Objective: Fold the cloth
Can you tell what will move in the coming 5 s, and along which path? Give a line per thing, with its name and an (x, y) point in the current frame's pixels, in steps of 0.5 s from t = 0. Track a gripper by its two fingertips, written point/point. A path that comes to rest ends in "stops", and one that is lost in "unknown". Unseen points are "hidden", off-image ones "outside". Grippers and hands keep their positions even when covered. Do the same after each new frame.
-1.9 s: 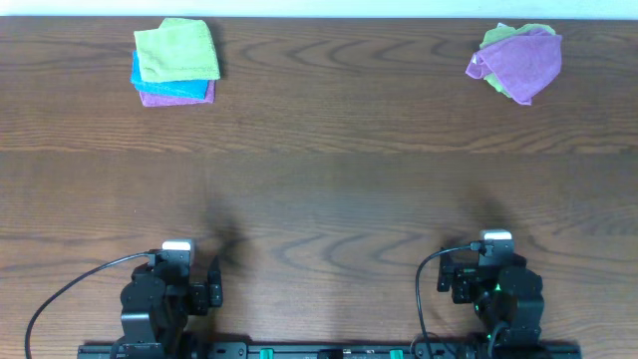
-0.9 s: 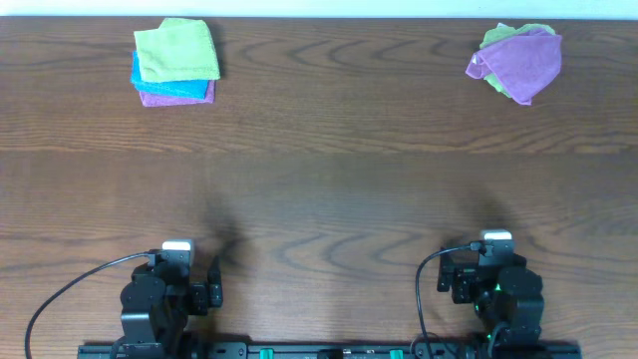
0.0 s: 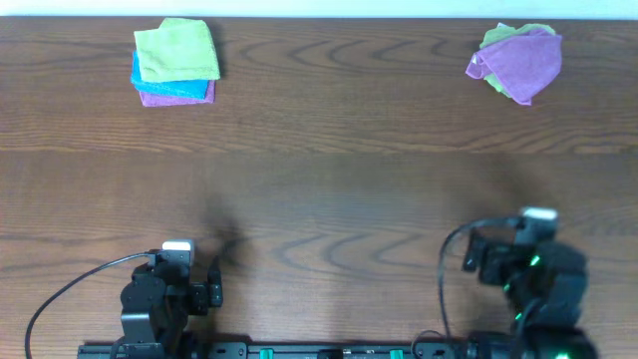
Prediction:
purple cloth: (519, 64) (519, 64) (519, 64) (519, 64) (519, 64) (519, 64) (516, 65) (511, 60) (506, 52) (456, 82) (399, 174)
robot's right gripper: (475, 227)/(531, 234) (531, 118)/(594, 133) (531, 77)/(584, 91) (538, 35)/(588, 50) (514, 44)/(555, 61) (502, 58)/(536, 73) (504, 68)/(521, 76) (512, 66)/(512, 66) (536, 37)/(536, 37) (461, 73)/(461, 73) (410, 167)/(410, 167)

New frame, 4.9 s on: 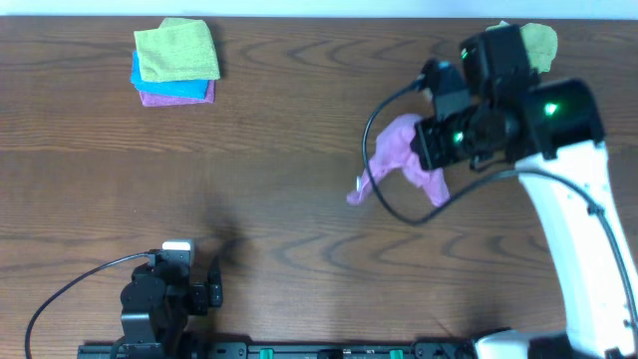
purple cloth: (401, 159) (392, 237) (363, 246) (347, 186) (338, 160) stops
robot's left gripper: (168, 256)/(217, 259) (168, 256)/(218, 259) (168, 256)/(217, 259) (168, 256)/(218, 259) (176, 254)/(224, 258) (197, 238)/(241, 242) (241, 191)/(273, 177) (264, 177)/(286, 156) (281, 175)/(304, 157) (301, 173)/(302, 173) (304, 176)/(305, 176)
robot's right gripper: (413, 150)/(413, 150) (412, 239)/(412, 239) (368, 256)/(368, 256) (341, 161)/(343, 161) (344, 119)/(388, 112) (367, 172)/(415, 166) (374, 191)/(422, 185) (376, 194)/(424, 188) (375, 194)/(423, 188) (376, 197)/(424, 190) (382, 213)/(427, 207)

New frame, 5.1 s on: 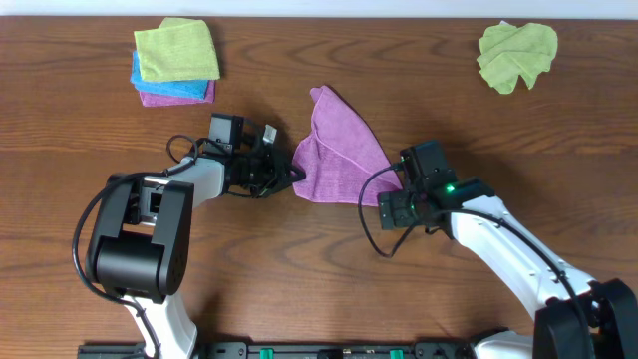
purple cloth: (341, 158) (341, 159) (341, 160) (340, 162) (334, 163) (329, 154) (325, 146) (311, 138) (307, 105) (305, 77) (320, 40)
robot's left gripper: (304, 177)/(305, 177) (304, 181)/(305, 180) (305, 181)/(306, 181) (304, 185)/(305, 185) (296, 183)/(296, 182) (278, 136)/(278, 136) (271, 122)/(271, 121) (260, 98)/(260, 97) (246, 82)/(247, 81) (246, 50)/(246, 50) (251, 9)/(252, 8)
robot's right gripper: (383, 209)/(427, 204) (384, 197)/(417, 198) (383, 192)/(411, 194) (391, 195)/(401, 196) (396, 184)/(396, 184) (392, 160)/(392, 160) (394, 134)/(394, 134) (369, 130)/(369, 130) (380, 92)/(380, 92) (377, 42)/(377, 42) (392, 27)/(392, 27)

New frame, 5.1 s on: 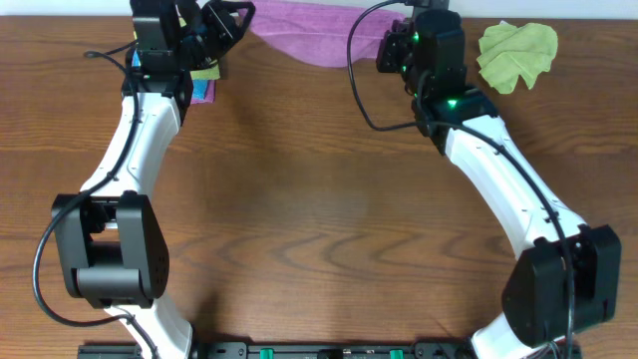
purple cloth: (324, 31) (324, 86) (325, 112) (322, 136) (320, 157) (319, 161) (316, 157) (314, 145) stops
robot's left gripper: (253, 10)/(253, 9) (263, 77)/(263, 77) (265, 129)/(266, 129) (263, 179)/(264, 178) (265, 227)/(265, 226) (261, 224)/(262, 224) (253, 166)/(253, 166) (253, 135)/(254, 134) (256, 128)/(257, 128) (254, 120)/(255, 119) (248, 122)/(259, 118)
robot's right gripper: (396, 25)/(396, 25) (398, 76)/(398, 76) (397, 122)/(397, 122) (389, 166)/(389, 166) (389, 216)/(389, 216) (390, 214)/(390, 214) (384, 165)/(384, 165) (384, 139)/(384, 139) (383, 134)/(383, 134) (382, 128)/(382, 128) (380, 131)/(393, 130)

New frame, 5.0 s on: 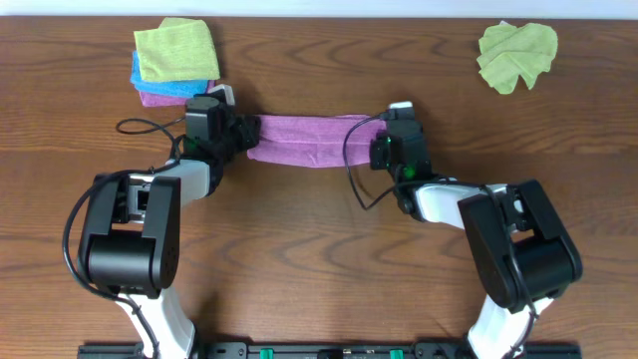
robot's left gripper: (248, 122)/(259, 118) (235, 120)/(267, 109) (267, 113)/(267, 112) (279, 114)/(280, 113) (279, 118)/(280, 118) (278, 116)/(279, 116) (273, 127)/(274, 127) (278, 136)/(279, 136) stops
robot's right gripper: (380, 131)/(393, 130) (383, 123)/(413, 123) (391, 133)/(421, 150) (385, 162)/(408, 185) (384, 169)/(404, 191) (377, 171)/(397, 192) (377, 166)/(397, 186) (375, 160)/(393, 179) (369, 142)/(385, 160) (368, 135)/(375, 144) (369, 130)/(369, 130)

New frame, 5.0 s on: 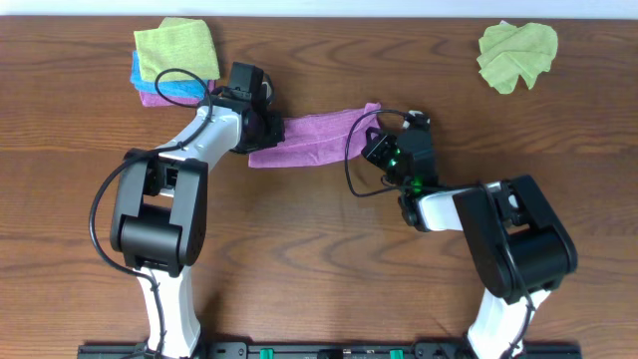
purple cloth: (314, 138) (305, 135) (290, 135) (280, 138) (275, 134) (272, 139) (269, 140) stops
robot's left gripper: (277, 138)/(277, 138) (276, 138)/(277, 138) (275, 136)/(276, 136) (254, 120)/(255, 120) (234, 115)/(235, 115) (208, 116)/(209, 116) (201, 117)/(202, 117) (198, 118)/(199, 117) (199, 118)/(199, 118) (197, 118)/(198, 117) (178, 106)/(190, 102)
robot's right gripper: (369, 130)/(369, 130) (351, 124)/(351, 124) (314, 122)/(314, 122) (308, 127)/(308, 127) (298, 112)/(298, 112) (265, 119)/(265, 119) (245, 128)/(245, 128) (236, 135)/(237, 135) (214, 150)/(231, 144) (201, 155)/(227, 144) (202, 140)/(238, 126)

